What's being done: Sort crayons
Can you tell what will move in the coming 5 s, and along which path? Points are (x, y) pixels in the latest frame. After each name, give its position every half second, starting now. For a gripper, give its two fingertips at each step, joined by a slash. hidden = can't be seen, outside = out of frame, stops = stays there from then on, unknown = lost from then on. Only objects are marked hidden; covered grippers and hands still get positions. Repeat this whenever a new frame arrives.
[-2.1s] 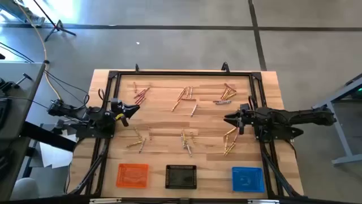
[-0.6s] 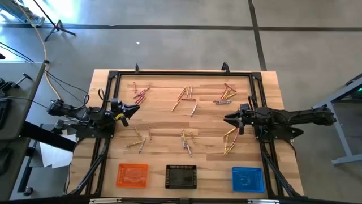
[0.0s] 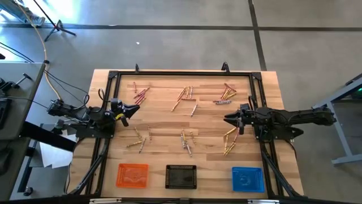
robot's right gripper: (224, 119)/(224, 117) (224, 119)/(224, 117) (224, 120)/(224, 117) (224, 120)/(224, 117) (225, 109)/(226, 107) (225, 108)/(227, 106) (226, 106)/(227, 104) (233, 107)/(235, 104) (237, 125)/(238, 121) (232, 133)/(232, 130) (232, 134)/(232, 131)

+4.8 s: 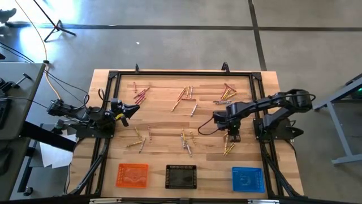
yellow crayon: (230, 131) (230, 131) hidden hidden hidden hidden hidden (241, 181) stops
robot's right gripper: (232, 135)/(232, 131) (232, 135)/(232, 131) (231, 133)/(231, 132) (228, 127)/(228, 127) (226, 143)/(226, 143) (245, 175)/(245, 175) (246, 177)/(249, 175) (247, 165)/(250, 161) (234, 141)/(236, 139) (234, 133)/(237, 133) (239, 138)/(243, 139)

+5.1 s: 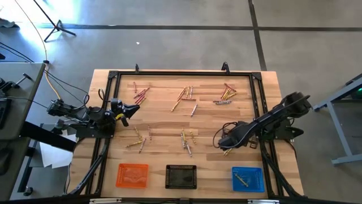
robot's right gripper: (237, 139)/(241, 140) (242, 135)/(245, 137) (235, 136)/(238, 137) (243, 153)/(244, 150) (254, 152)/(253, 149) (253, 152)/(252, 149) (253, 151)/(253, 151) (245, 154)/(245, 154) (211, 150)/(211, 150) (182, 165)/(182, 164) (181, 176)/(182, 175)

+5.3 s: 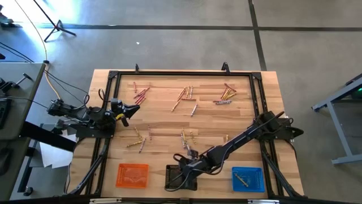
yellow crayon: hidden hidden (228, 149) (228, 149) (228, 149) (228, 149) (231, 149) (234, 149) stops
yellow crayon: hidden hidden (230, 150) (230, 150) (230, 150) (230, 150) (236, 149) (244, 149) (251, 148) (255, 148) (258, 148)
robot's right gripper: (183, 175)/(183, 173) (191, 180)/(191, 177) (222, 143)/(224, 142) (227, 137)/(229, 136) (227, 138)/(229, 138) (225, 139)/(228, 139) (226, 139)/(227, 139) (224, 147)/(224, 147) (245, 178)/(246, 177) (249, 175)/(251, 174) (242, 169)/(245, 168)

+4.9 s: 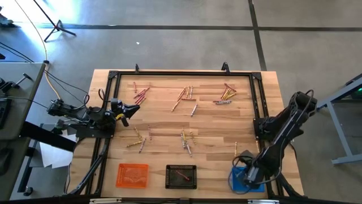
yellow crayon: (236, 150) hidden (234, 155) (237, 158) hidden hidden hidden hidden hidden hidden hidden
robot's right gripper: (247, 175)/(251, 173) (236, 151)/(240, 151) (237, 146)/(240, 146) (230, 149)/(233, 148) (239, 154)/(239, 151) (243, 159)/(243, 155) (247, 153)/(251, 152) (244, 158)/(246, 155) (240, 163)/(239, 159) stops

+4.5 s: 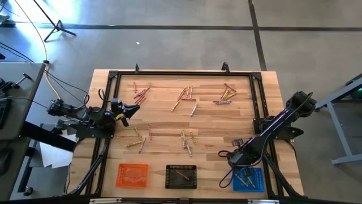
robot's right gripper: (240, 163)/(238, 160) (238, 163)/(237, 159) (238, 161)/(237, 157) (235, 156)/(235, 156) (231, 154)/(231, 153) (223, 152)/(223, 152) (237, 175)/(237, 174) (249, 178)/(249, 177) (249, 178)/(249, 177) (246, 178)/(246, 173) (239, 169)/(240, 166)

